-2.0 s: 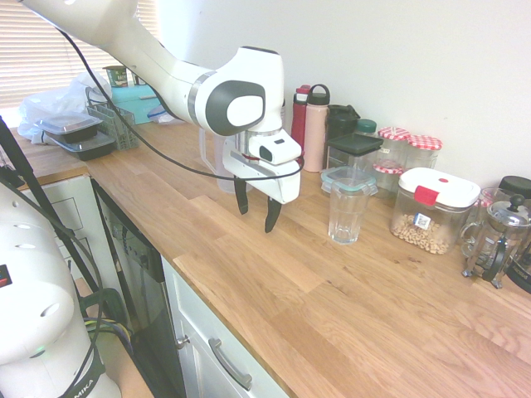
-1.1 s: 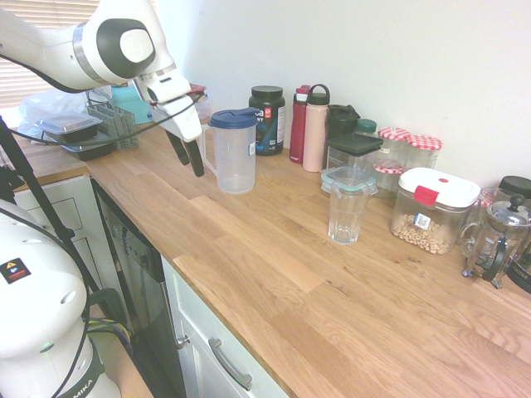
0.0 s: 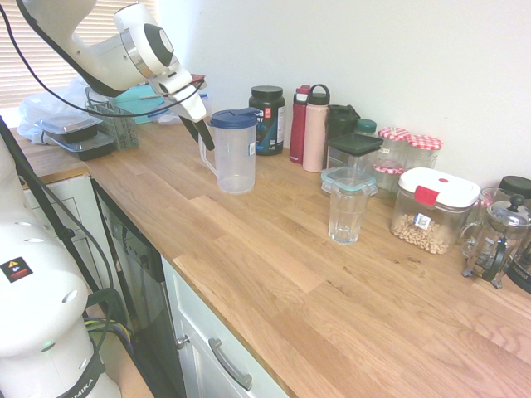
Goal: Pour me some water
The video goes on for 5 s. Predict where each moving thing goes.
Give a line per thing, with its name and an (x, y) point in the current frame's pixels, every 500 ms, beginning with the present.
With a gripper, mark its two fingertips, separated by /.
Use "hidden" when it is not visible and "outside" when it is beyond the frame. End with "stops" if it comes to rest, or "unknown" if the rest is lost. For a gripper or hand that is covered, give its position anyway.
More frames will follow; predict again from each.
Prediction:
clear pitcher with blue lid: (232, 151) (231, 150) (230, 149) (228, 147) (222, 145) (230, 155) (267, 186) (304, 209) (342, 204) (356, 201) (353, 204)
gripper: (211, 143)/(200, 136) (217, 144)/(209, 139) (210, 141)/(207, 139) (211, 140)/(210, 139) (199, 134)/(197, 133) (204, 143)/(202, 142) (242, 172)/(239, 171) (297, 208)/(293, 207) (337, 176)/(333, 176) (359, 171)/(355, 171) (350, 162)/(345, 162)

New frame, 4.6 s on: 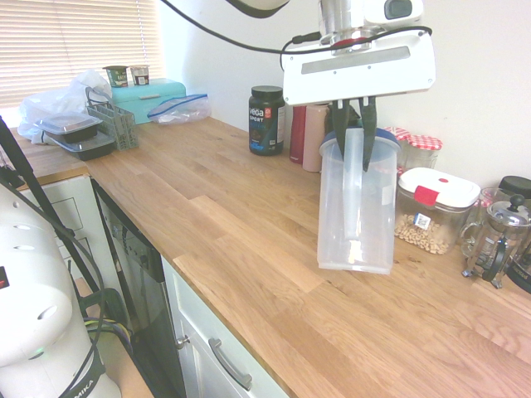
clear pitcher with blue lid: (358, 201) (352, 205) (346, 209) (340, 213) (332, 222) (329, 228) (323, 212) (256, 170) (223, 155) (222, 153) (229, 150)
gripper: (359, 165)/(354, 165) (349, 166)/(345, 166) (347, 165)/(343, 165) (344, 164)/(340, 164) (340, 165)/(335, 165) (315, 205)/(312, 204) (309, 214)/(306, 212) (237, 163)/(235, 162) (195, 154)/(194, 153) (199, 139)/(199, 138) (207, 141)/(207, 141)

